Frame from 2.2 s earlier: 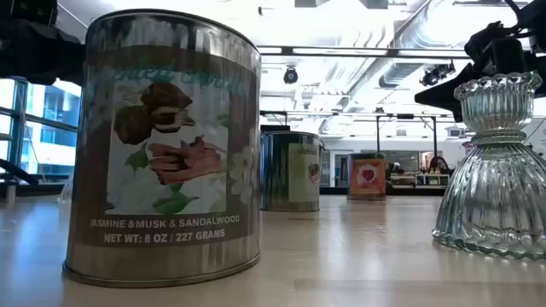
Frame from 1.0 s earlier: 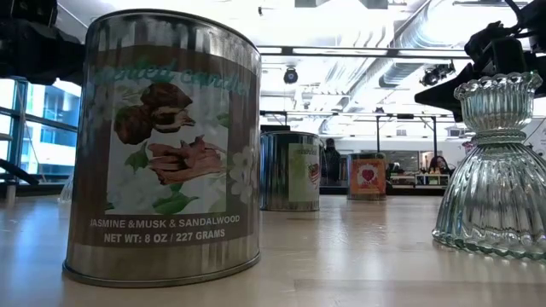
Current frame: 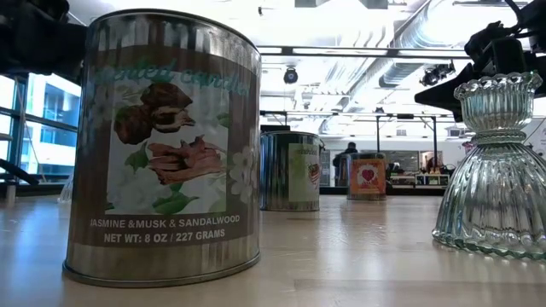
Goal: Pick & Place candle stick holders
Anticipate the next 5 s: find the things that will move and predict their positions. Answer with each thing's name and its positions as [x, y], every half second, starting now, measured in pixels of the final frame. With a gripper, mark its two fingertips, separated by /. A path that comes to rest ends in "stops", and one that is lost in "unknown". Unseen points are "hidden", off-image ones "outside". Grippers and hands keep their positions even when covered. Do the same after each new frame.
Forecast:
candle tin with green label: [289, 171] [289, 171] [289, 171] [289, 171] [289, 171] [281, 170] [258, 162] hidden hidden hidden hidden
robot's left gripper: [93, 17]/[93, 17] [131, 41]/[131, 41] [196, 34]/[196, 34] [279, 83]/[279, 80] [317, 116]/[323, 116] [296, 128]/[296, 128] [236, 125]/[236, 125] [224, 120]/[225, 119] [232, 127]/[235, 128] [219, 126]/[219, 127] [196, 88]/[196, 88]
robot's right gripper: [415, 98]/[415, 98] [413, 102]/[413, 102] [412, 89]/[412, 89] [412, 84]/[412, 84] [412, 63]/[412, 63] [412, 59]/[412, 59] [412, 59]/[412, 59] [413, 56]/[413, 56] [417, 52]/[417, 52] [415, 58]/[415, 58] [415, 57]/[415, 57]

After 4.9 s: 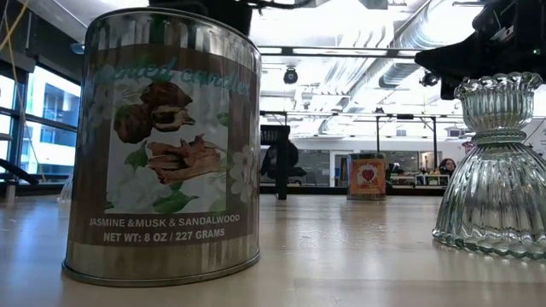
robot's left gripper: [200, 97]/[200, 97] [182, 37]/[182, 37] [189, 22]/[189, 22] [176, 70]/[176, 70] [171, 89]/[171, 89] [172, 91]/[172, 91] [172, 91]/[172, 91] [171, 91]/[171, 91] [171, 91]/[170, 91] [170, 92]/[170, 91] [174, 88]/[174, 88]
robot's right gripper: [415, 57]/[415, 57] [415, 57]/[415, 57] [416, 56]/[416, 56] [421, 48]/[421, 48] [423, 30]/[422, 30] stops

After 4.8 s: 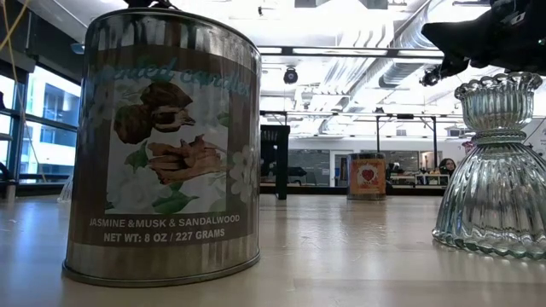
robot's left gripper: [171, 91]/[170, 91] [174, 72]/[174, 72] [186, 22]/[186, 22] [122, 35]/[122, 35] outside outside outside outside outside outside [165, 20]/[165, 19]
robot's right gripper: [423, 29]/[423, 29] [423, 29]/[423, 29] [431, 25]/[431, 25] [431, 18]/[431, 19] [427, 21]/[427, 21] [429, 14]/[429, 14] stops

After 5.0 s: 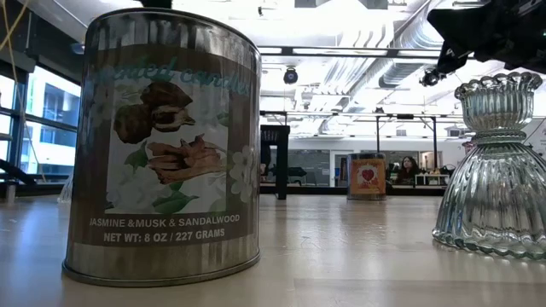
robot's left gripper: [165, 20]/[165, 19] [164, 42]/[165, 42] [151, 67]/[152, 67] [153, 75]/[154, 75] [153, 79]/[153, 79] [157, 80]/[157, 80] [157, 80]/[158, 80] [158, 85]/[158, 86] [155, 85]/[155, 86] [154, 85]/[156, 86] [165, 65]/[169, 67]

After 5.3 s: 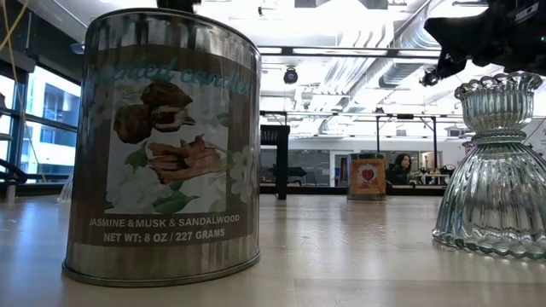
candle tin with orange label: [367, 177] [367, 177] [367, 177] [365, 177] [362, 177] [364, 176] [356, 172] hidden hidden hidden hidden
robot's left gripper: [186, 35]/[187, 35] outside [185, 32]/[184, 31] [165, 29]/[164, 28] [158, 22]/[157, 21] [158, 24]/[156, 23] [158, 24]/[157, 23] [158, 25]/[157, 23] [155, 43]/[154, 42] [161, 59]/[160, 58] [191, 65]/[191, 65]
robot's right gripper: [426, 24]/[426, 24] [407, 58]/[407, 58] [388, 118]/[389, 118] [365, 144]/[366, 142] [359, 163]/[359, 161] [363, 156]/[363, 156] [363, 147]/[363, 147] [273, 132]/[273, 132] [201, 136]/[202, 136] [229, 92]/[229, 93] [320, 69]/[320, 69]

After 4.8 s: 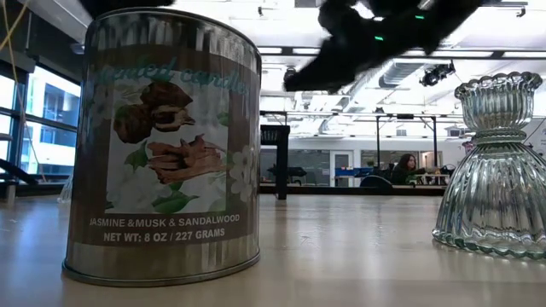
robot's left gripper: [170, 60]/[170, 60] [216, 79]/[215, 77] [224, 114]/[222, 112] [212, 136]/[210, 136] [199, 127]/[199, 127] [211, 41]/[211, 41] [210, 41]/[210, 41] [207, 64]/[207, 64] [208, 82]/[208, 82] stops
robot's right gripper: [287, 82]/[287, 82] [343, 58]/[343, 58] [348, 49]/[348, 49] stops

